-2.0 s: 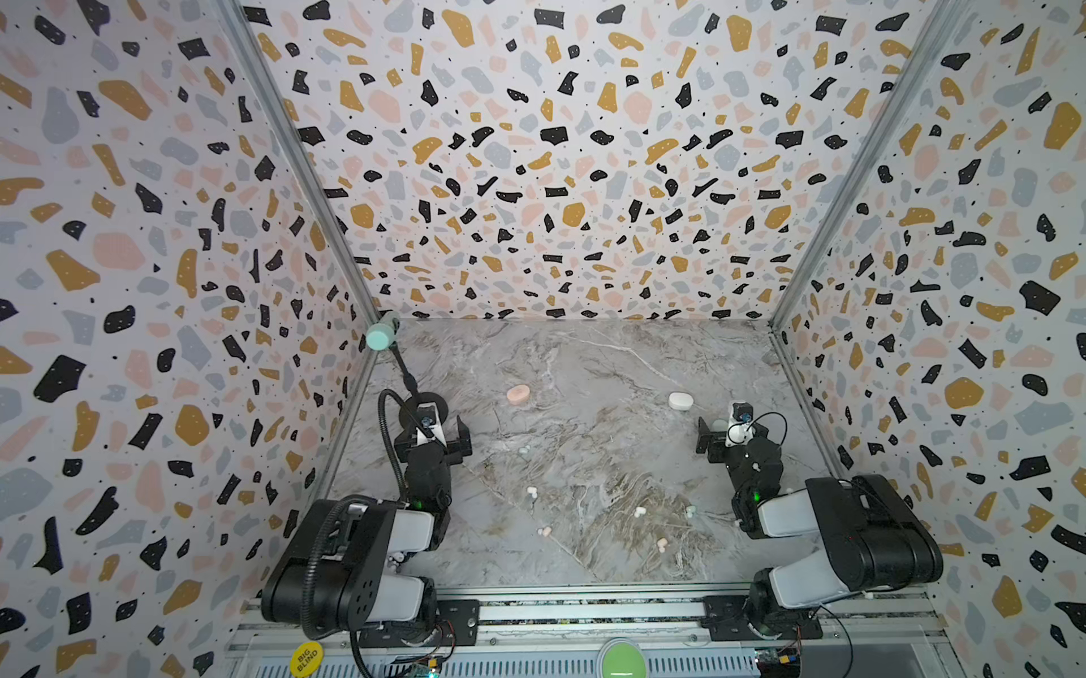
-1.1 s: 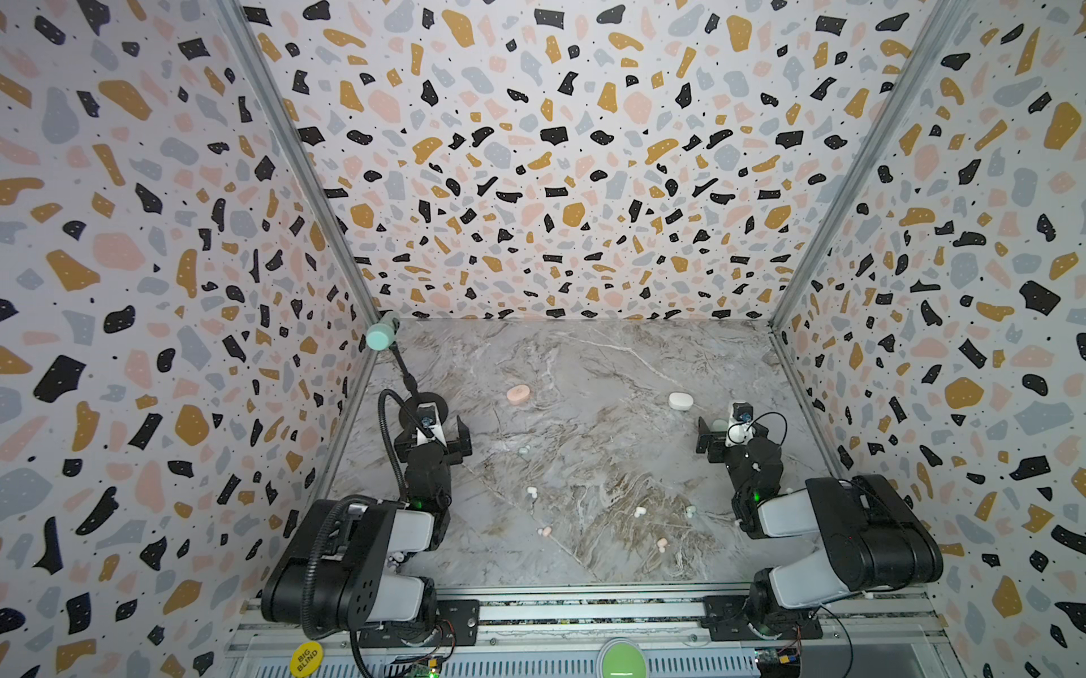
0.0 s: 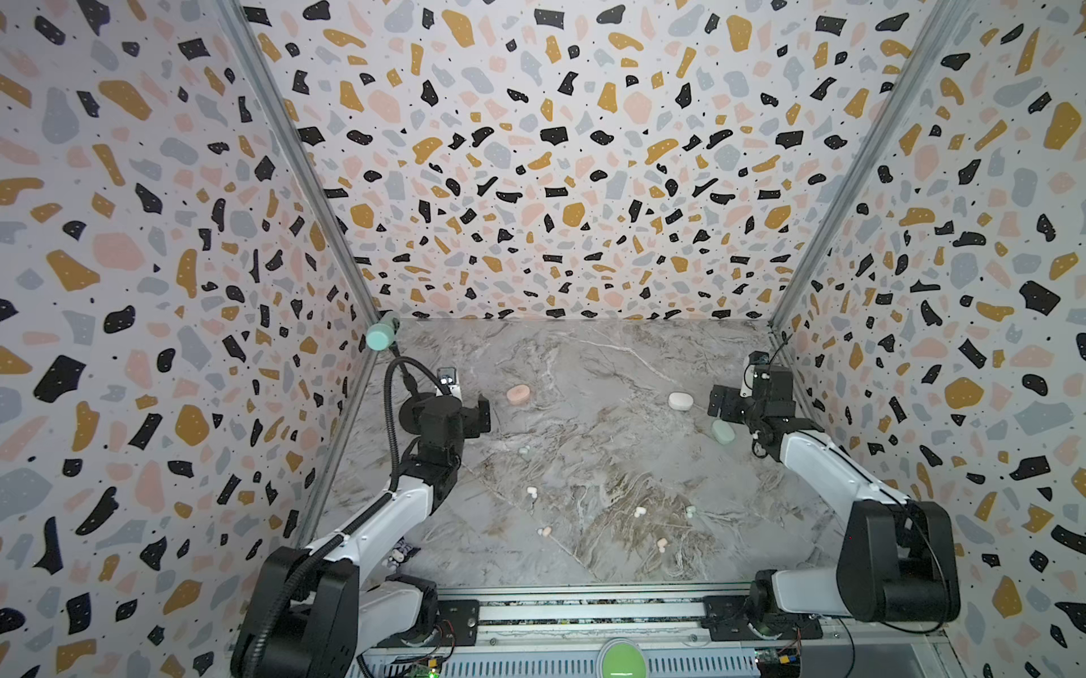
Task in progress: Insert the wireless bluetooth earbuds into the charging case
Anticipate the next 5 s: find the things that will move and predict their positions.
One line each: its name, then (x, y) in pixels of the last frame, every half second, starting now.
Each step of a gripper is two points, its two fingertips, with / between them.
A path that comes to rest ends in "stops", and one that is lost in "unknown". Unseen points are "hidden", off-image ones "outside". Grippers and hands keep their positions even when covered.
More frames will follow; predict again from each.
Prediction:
mint green charging case: (723, 432) (723, 432) (716, 434) (706, 441) (706, 443) (704, 444) (700, 442) (666, 423) (637, 419) (627, 423) (624, 425)
robot's left gripper: (434, 399)/(479, 398) (454, 394)/(498, 396) (461, 397)/(503, 401) (467, 393)/(509, 397) (486, 397)/(527, 405) (491, 397)/(531, 405) (496, 398)/(536, 408) (577, 421)/(604, 451) (610, 417)/(629, 453) (615, 415)/(631, 447) (620, 420)/(632, 447)
robot's right gripper: (714, 394)/(755, 402) (708, 408)/(737, 414) (690, 421)/(715, 424) (683, 430)/(716, 433) (693, 428)/(726, 442) (693, 436)/(719, 448) (693, 437)/(715, 447) (659, 425)/(683, 429) (620, 415)/(642, 415) (611, 427)/(634, 428) (606, 428)/(629, 428)

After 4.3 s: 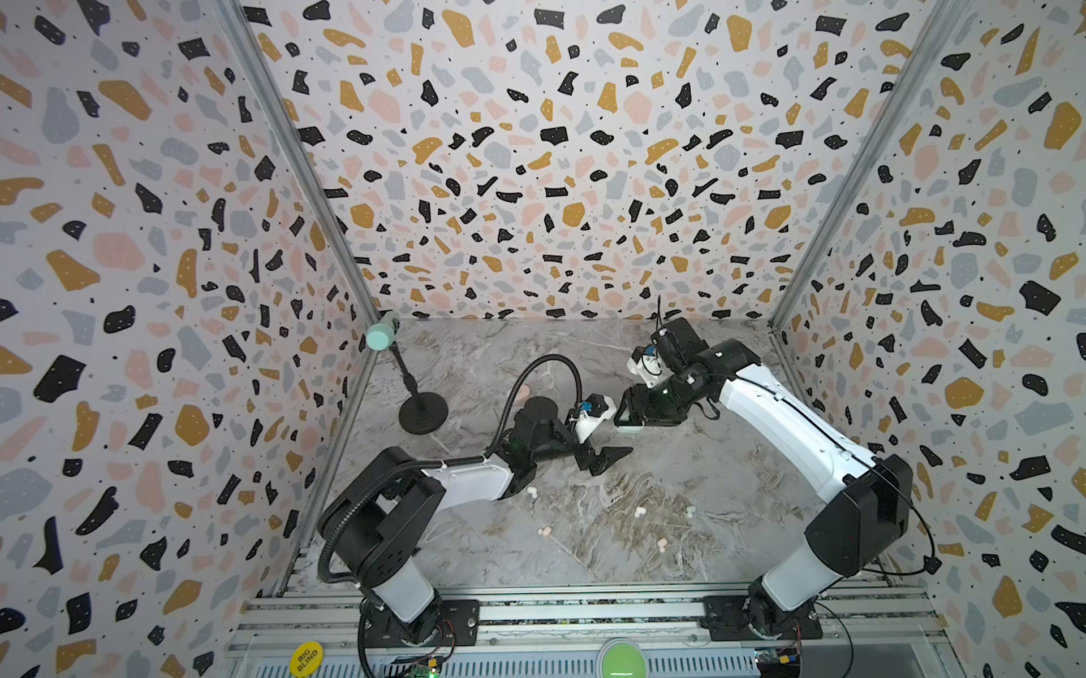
mint green charging case: (628, 422) (625, 424) (622, 427) (619, 429) (618, 429) (619, 429) (618, 431) (614, 439) stops
robot's left gripper: (615, 416)/(631, 451) (619, 419)/(632, 446) (621, 421)/(632, 447) (623, 423)/(631, 442) (623, 425)/(630, 442) (624, 423)/(632, 440) (623, 427)/(630, 444) (622, 442)/(627, 460) stops
robot's right gripper: (615, 423)/(637, 423) (607, 428)/(630, 428) (605, 428)/(627, 428) (603, 427)/(624, 428) (602, 428)/(624, 429) (602, 425)/(629, 427) (617, 416)/(649, 422) (623, 447)/(650, 433) (614, 451)/(634, 428) (613, 455)/(634, 431) (618, 443)/(640, 421)

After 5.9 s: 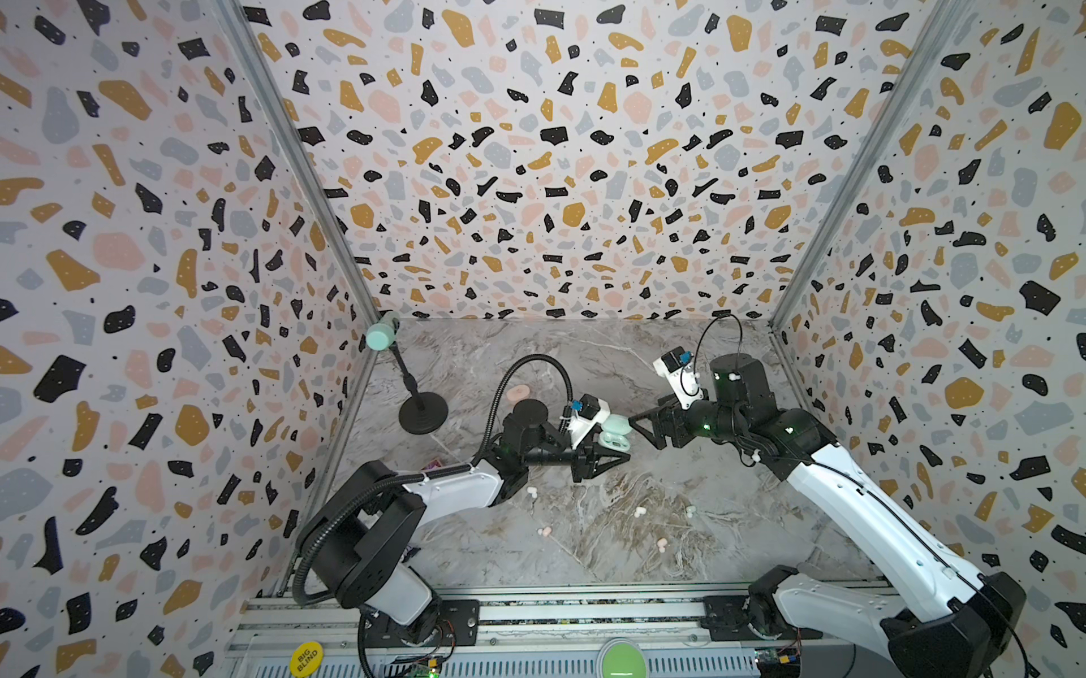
mint green earbud: (691, 510) (691, 510) (691, 510) (683, 506) (675, 501) (667, 497) (660, 496) stops
robot's left gripper: (623, 442)/(628, 457) (610, 427)/(617, 441) stops
robot's right gripper: (630, 421)/(657, 404) (657, 441)/(688, 447) (671, 491)/(701, 507) (664, 493)/(690, 512) (649, 471)/(673, 488) (652, 488)/(677, 501) (643, 486)/(669, 500) (636, 473)/(660, 488) (642, 476)/(662, 487) (647, 482)/(662, 488) (649, 484)/(661, 490)

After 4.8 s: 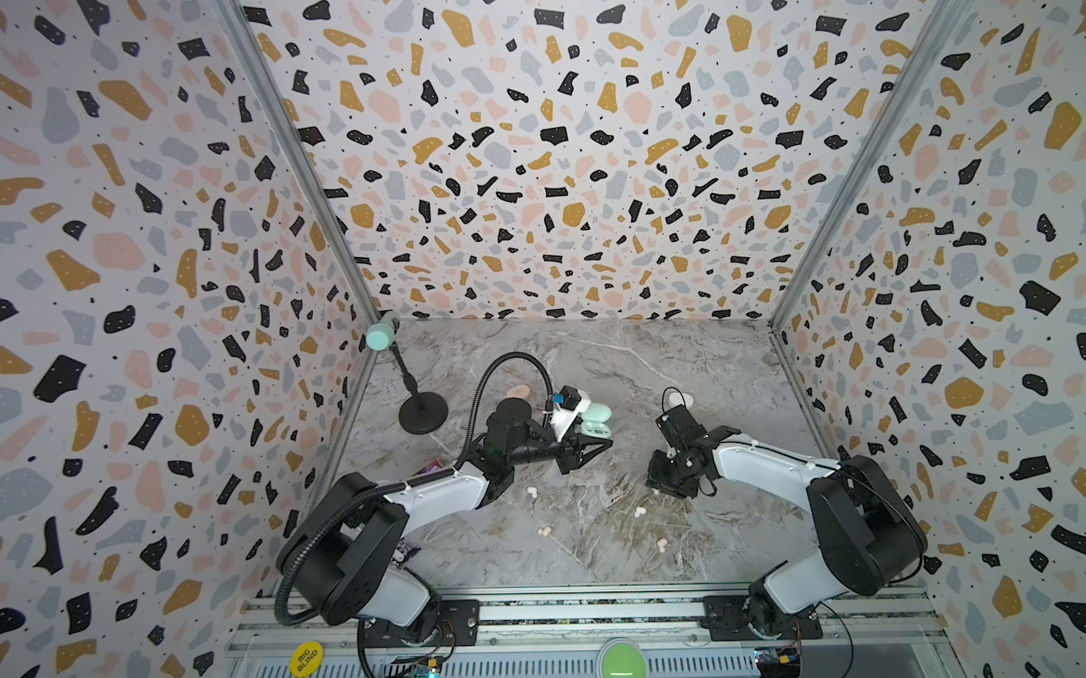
mint green earbud: (655, 492) (654, 490) (652, 487) (652, 486) (653, 481) (649, 432) (634, 426) (619, 425) stops
robot's right gripper: (648, 484)/(661, 490) (647, 482)/(659, 487) (647, 481)/(658, 485) (651, 484)/(656, 485) (651, 474)/(656, 476) (646, 426)/(650, 427) (631, 417)/(633, 416) (617, 422)/(618, 421) stops

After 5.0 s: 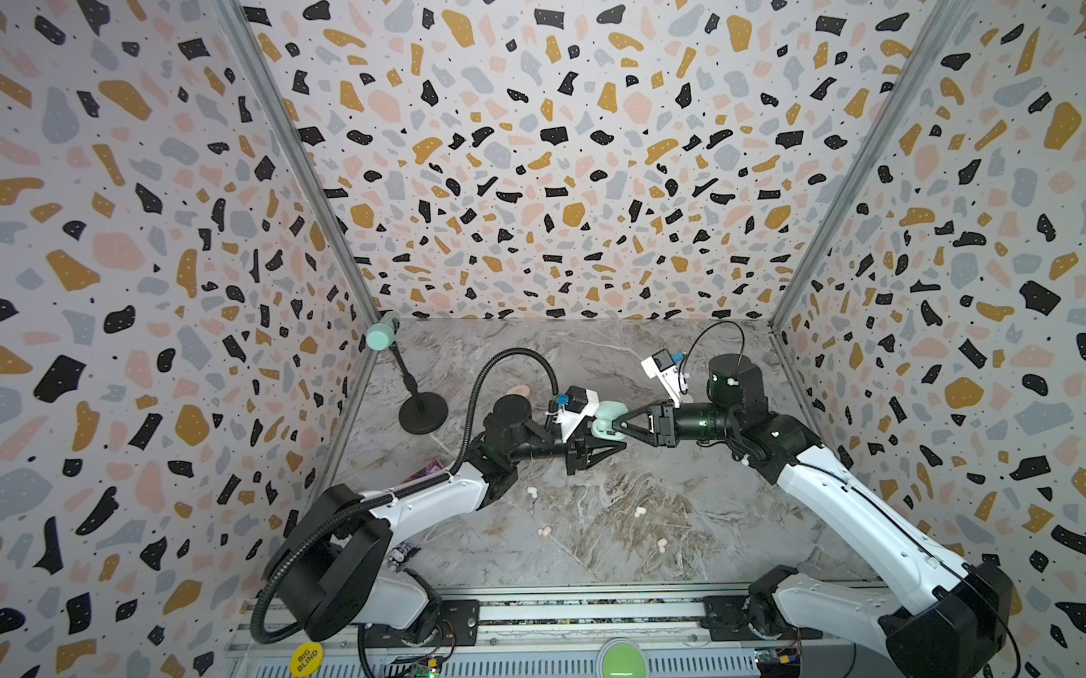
mint green charging case: (609, 420) (609, 419) (609, 417) (593, 414) (531, 375) (503, 375) (488, 382) (483, 384) stops
robot's left gripper: (621, 428)/(626, 446) (622, 428)/(627, 446) (623, 427)/(628, 444) (603, 421)/(610, 436) (541, 381)/(552, 393) (512, 380)/(524, 388) (496, 386)/(509, 393) stops
robot's right gripper: (613, 424)/(618, 421) (610, 423)/(615, 420) (608, 420)/(621, 414) (603, 424)/(617, 416) (591, 446)/(613, 441) (548, 455)/(571, 448) (527, 430)/(546, 424) (520, 433)/(537, 427) (525, 441)/(540, 434) (527, 450)/(541, 443) (529, 455)/(545, 448)

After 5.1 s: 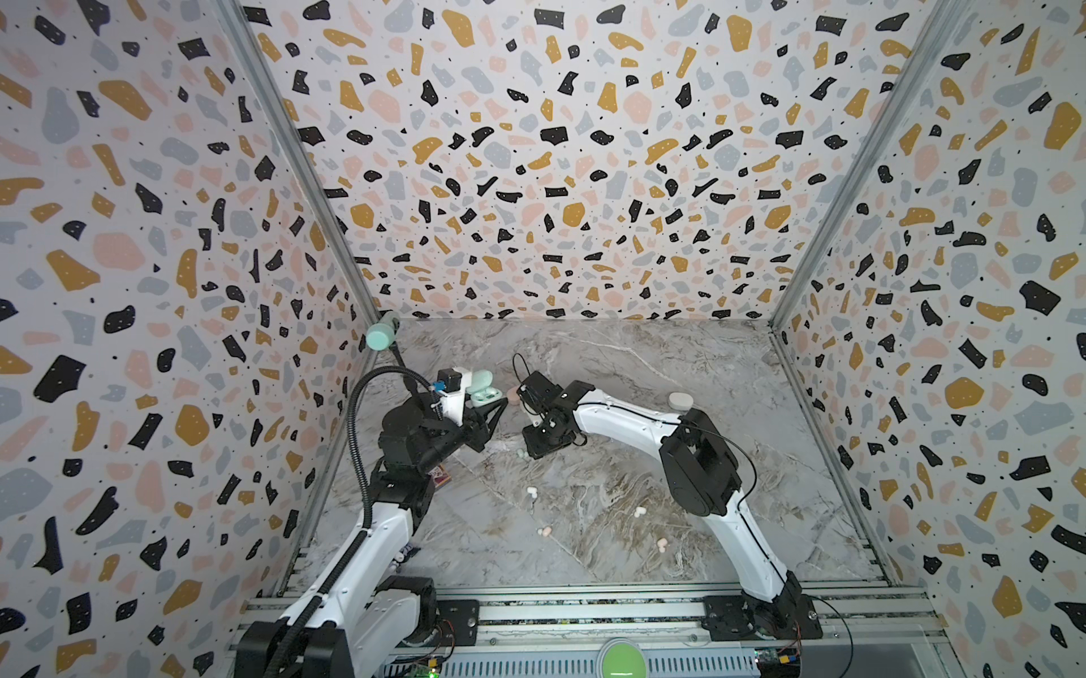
mint green charging case: (482, 388) (470, 388) (468, 388) (468, 388) (469, 388) (472, 388) (495, 393) (551, 398) (590, 395) (601, 395) (604, 396)
robot's left gripper: (491, 393)/(505, 400) (479, 394)/(494, 399) (477, 394)/(492, 399) (477, 394)/(492, 399) (477, 394)/(492, 399) (479, 395)/(494, 400) (505, 400)/(518, 408) (561, 405)/(572, 417) (604, 398)/(613, 414) (613, 397)/(622, 413) (613, 398)/(622, 414)
robot's right gripper: (528, 454)/(544, 447) (510, 448)/(526, 441) (511, 450)/(522, 446) (512, 454)/(521, 449) (517, 455)/(523, 452) (527, 454)/(532, 452) (574, 424)/(579, 423) (593, 393)/(598, 393) stops

